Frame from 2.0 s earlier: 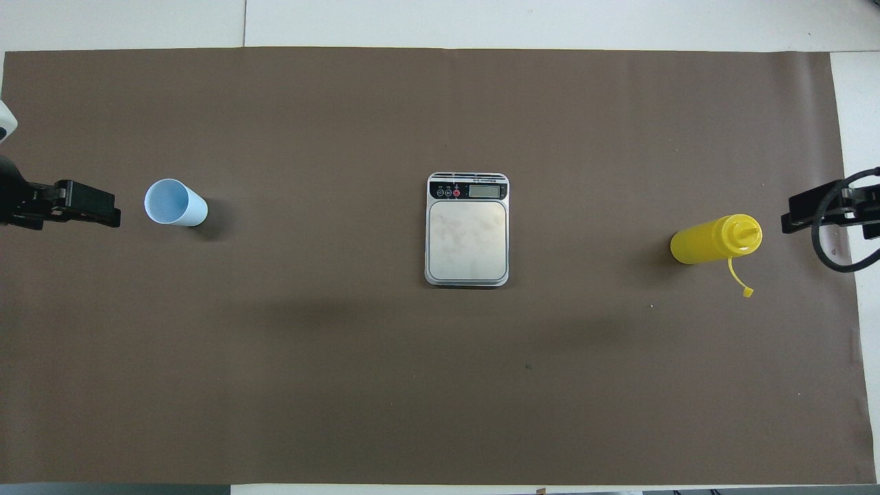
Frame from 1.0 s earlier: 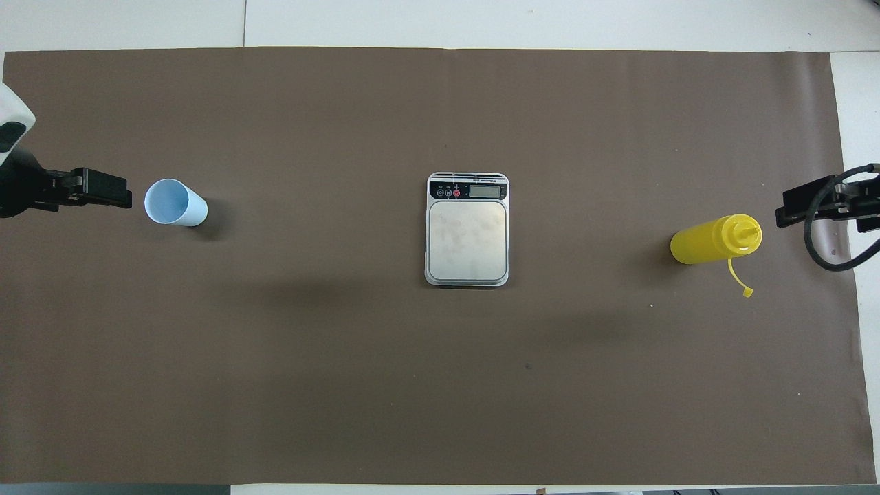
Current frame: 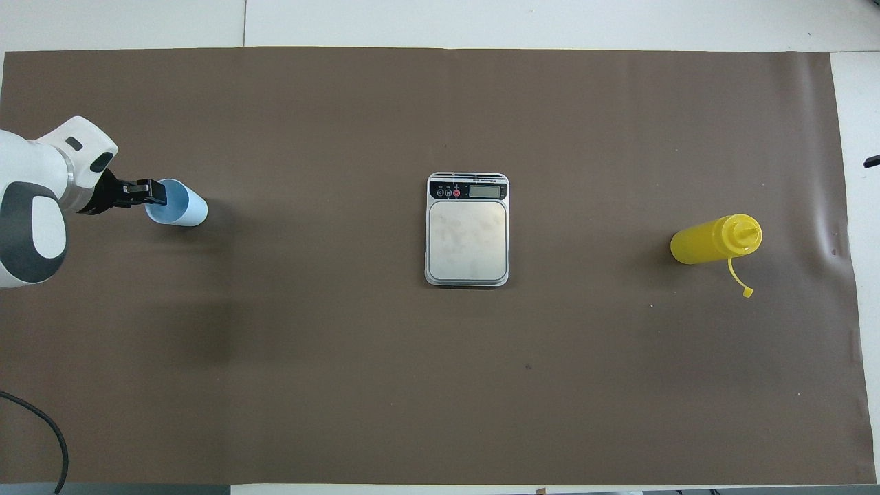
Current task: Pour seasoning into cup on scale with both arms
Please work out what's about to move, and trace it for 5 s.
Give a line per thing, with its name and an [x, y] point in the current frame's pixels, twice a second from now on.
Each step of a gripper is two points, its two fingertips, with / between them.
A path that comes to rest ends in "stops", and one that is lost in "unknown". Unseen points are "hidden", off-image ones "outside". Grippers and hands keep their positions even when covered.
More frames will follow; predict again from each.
light blue cup: [175, 203] [176, 202] [254, 207] [354, 214] [453, 221] [464, 224] stops
yellow squeeze bottle: [715, 239] [715, 239] [715, 239] [715, 239] [715, 239] [715, 239] [715, 239] [715, 236] [705, 217] [646, 185] [584, 188]
robot's left gripper: [160, 196]/[123, 199] [153, 202]/[151, 202] [239, 194]/[237, 194] [385, 222]/[383, 223] [436, 225]/[434, 226] [451, 227]/[434, 233] [419, 212]/[365, 230] [303, 213]/[245, 222] [196, 207]/[130, 212] [120, 212]/[45, 215] [110, 220]/[36, 224]
robot's right gripper: outside/[871, 163] [865, 242]/[854, 185] [804, 246]/[799, 194] [748, 259]/[748, 208] [708, 260]/[709, 211] [690, 263]/[693, 214] [686, 266]/[689, 218] [683, 259]/[685, 223] [676, 238]/[679, 203] [629, 214]/[631, 180] [580, 228]/[581, 194]

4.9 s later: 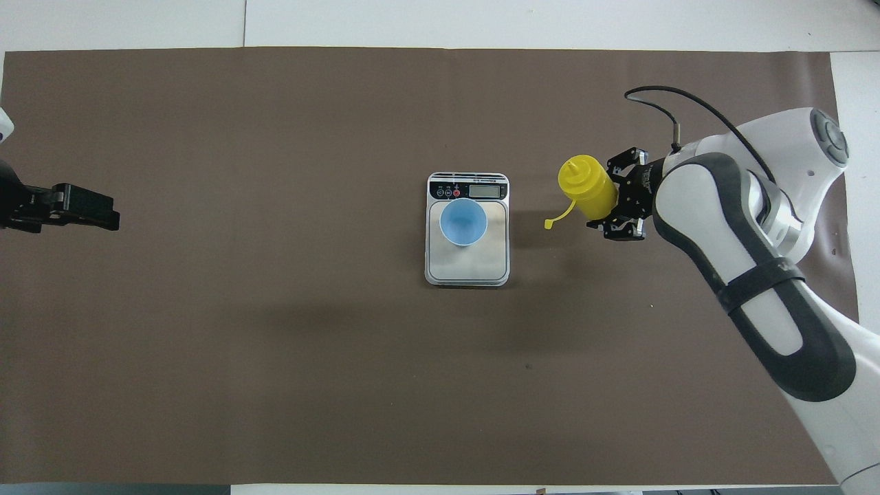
yellow squeeze bottle: [588, 187] [571, 192] [554, 196] [538, 201] [553, 194] [563, 189] [559, 188] [551, 191] [562, 184] [610, 167] [731, 152]
robot's right gripper: [590, 223]/[591, 189] [562, 234]/[561, 199] [573, 234]/[566, 200] [588, 216]/[577, 180] [587, 213]/[576, 177] [592, 204]/[580, 169] [590, 201]/[578, 166] [579, 206]/[567, 172] [586, 203]/[574, 168] [653, 191]/[640, 153] [724, 190]/[715, 149]

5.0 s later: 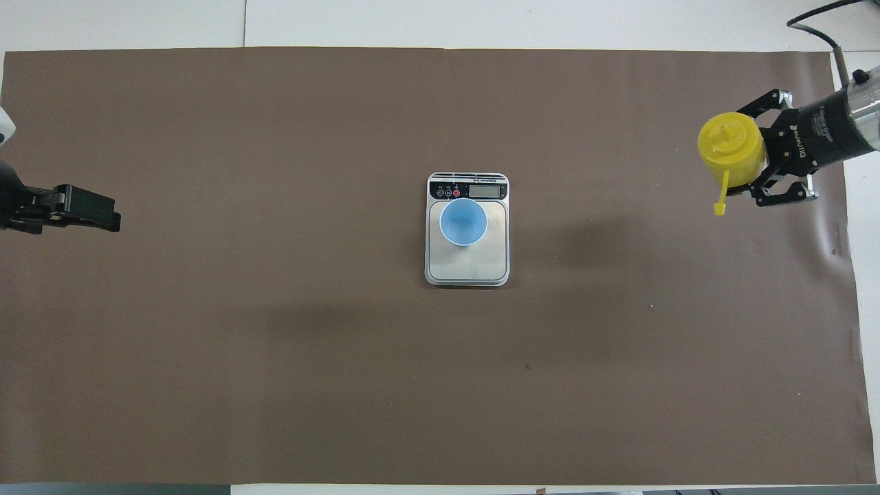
yellow squeeze bottle: [733, 151] [770, 207] [750, 215] [730, 223] [718, 226] [712, 225] stops
robot's right gripper: [725, 190]/[716, 149] [732, 234]/[735, 196] [702, 237]/[708, 202] [690, 242]/[696, 208] [682, 246]/[689, 213] [678, 249]/[686, 205] [730, 267]/[733, 216] [836, 266]/[825, 207] [867, 246]/[829, 188] [850, 236]/[798, 182] outside/[813, 209]

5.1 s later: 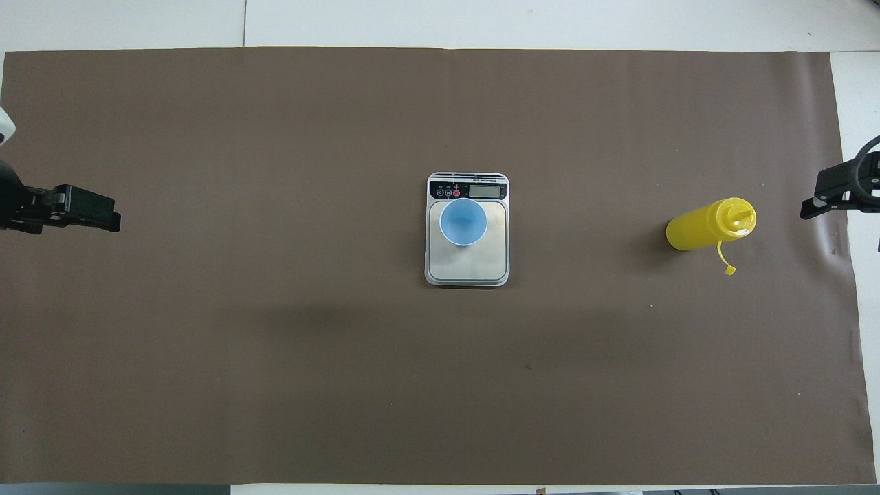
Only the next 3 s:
robot's right gripper: outside/[809, 211] [870, 241]/[793, 217] [859, 230]/[782, 211] [866, 230]/[789, 213] outside/[807, 214] outside/[806, 210] unknown

